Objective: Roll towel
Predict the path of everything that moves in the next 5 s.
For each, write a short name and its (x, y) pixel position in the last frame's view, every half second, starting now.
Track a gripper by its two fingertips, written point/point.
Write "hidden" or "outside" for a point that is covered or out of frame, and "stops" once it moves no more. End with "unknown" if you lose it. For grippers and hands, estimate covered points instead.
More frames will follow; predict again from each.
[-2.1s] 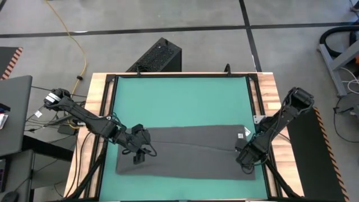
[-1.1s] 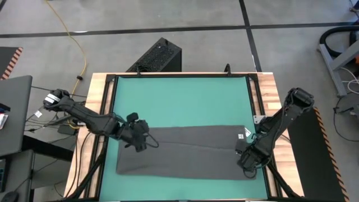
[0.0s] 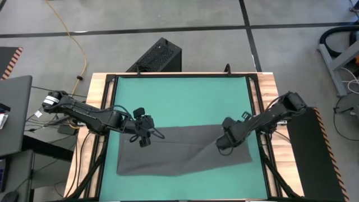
robot's left gripper: (154, 124)/(155, 131) (154, 125)/(155, 132) (154, 125)/(155, 132) (150, 141)/(150, 147) (142, 139)/(142, 145) (131, 139)/(131, 145) (133, 140)/(133, 146) (132, 144)/(133, 147) (130, 145)/(132, 148) (125, 140)/(127, 146) (129, 140)/(130, 147)
robot's right gripper: (239, 125)/(240, 125) (241, 131)/(241, 130) (245, 129)/(246, 129) (242, 131)/(246, 126) (241, 131)/(245, 126) (239, 133)/(243, 127) (239, 133)/(243, 127) (239, 133)/(242, 127) stops

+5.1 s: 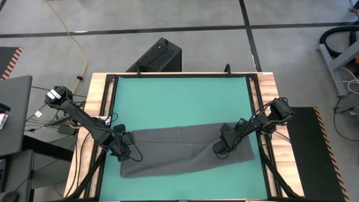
robot's left gripper: (129, 141)/(130, 148) (130, 143)/(131, 150) (130, 147)/(130, 149) (134, 146)/(135, 149) (133, 144)/(134, 149) (134, 143)/(134, 143) (126, 133)/(126, 133) (124, 129)/(124, 129) stops
robot's right gripper: (236, 134)/(240, 128) (236, 134)/(240, 128) (236, 134)/(240, 128) (236, 134)/(240, 128) (236, 134)/(239, 128) (237, 132)/(241, 127) (235, 131)/(239, 125) (240, 125)/(245, 121) (222, 126)/(225, 120) (190, 136)/(190, 129) (187, 140)/(186, 133)

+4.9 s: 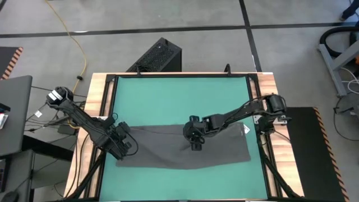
robot's left gripper: (123, 129)/(123, 129) (124, 130)/(124, 130) (124, 130)/(124, 130) (124, 130)/(124, 130) (124, 130)/(124, 130) (123, 131)/(123, 132) (124, 132)/(124, 132) (122, 133)/(122, 133) (119, 131)/(119, 131) (116, 130)/(116, 130) (116, 129)/(119, 132)
robot's right gripper: (187, 140)/(187, 133) (186, 141)/(186, 134) (185, 141)/(185, 135) (186, 142)/(185, 136) (187, 140)/(187, 139) (186, 137)/(186, 137) (188, 127)/(188, 126) stops

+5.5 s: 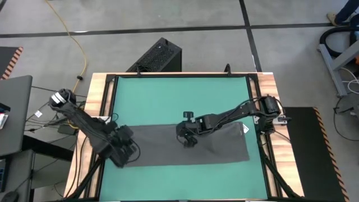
robot's left gripper: (127, 131)/(131, 136) (141, 150)/(142, 152) (138, 151)/(138, 151) (131, 153)/(131, 153) (139, 157)/(139, 157) (140, 158)/(140, 158) stops
robot's right gripper: (180, 132)/(180, 128) (172, 141)/(171, 138) (180, 133)/(180, 130) (179, 149)/(179, 147) (202, 135)/(202, 133) (231, 131)/(235, 127) (231, 133)/(237, 128) (230, 133)/(236, 128) (231, 132)/(233, 130) (231, 129)/(232, 129) (237, 129)/(239, 128)

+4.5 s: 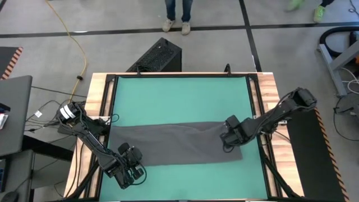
grey folded towel: (177, 143) (180, 142) (180, 142) (180, 142) (180, 141) (181, 140) (182, 138) stops
robot's left gripper: (142, 159)/(142, 159) (142, 159)/(142, 159) (142, 159)/(142, 159) (143, 159)/(143, 159) (143, 159)/(143, 159) (143, 158)/(143, 158) (142, 158)/(142, 158) (146, 158)/(146, 158) (140, 179)/(140, 179) (133, 178)/(133, 184) (122, 172)/(122, 178)
robot's right gripper: (232, 129)/(232, 129) (238, 129)/(240, 127) (227, 119)/(231, 115) (208, 119)/(209, 114) (210, 126)/(210, 121) (210, 122)/(210, 119) (211, 114)/(212, 111) (197, 129)/(197, 122) (204, 151)/(203, 144) (227, 154)/(227, 145) (228, 155)/(228, 146)

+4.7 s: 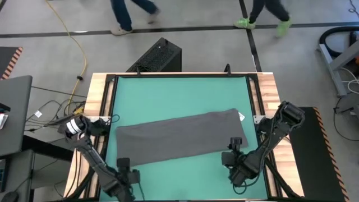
grey folded towel: (182, 137) (182, 137) (182, 137) (182, 137) (182, 137) (182, 137) (182, 137) (182, 138) (183, 138) (182, 133) (181, 129)
robot's left gripper: (128, 174)/(128, 181) (123, 167)/(124, 174) (122, 162)/(123, 168) (122, 164)/(123, 170) (119, 160)/(124, 162) (127, 160)/(132, 162) (129, 164)/(133, 165) (133, 171)/(137, 173) (139, 178)/(142, 182) (148, 165)/(151, 169) (145, 163)/(147, 169)
robot's right gripper: (228, 155)/(228, 146) (227, 155)/(228, 146) (227, 155)/(228, 146) (227, 155)/(229, 146) (222, 154)/(225, 145) (221, 156)/(223, 147) (212, 162)/(214, 152) (199, 145)/(204, 137) (217, 138)/(224, 133) (215, 119)/(221, 114) (199, 116)/(204, 109)

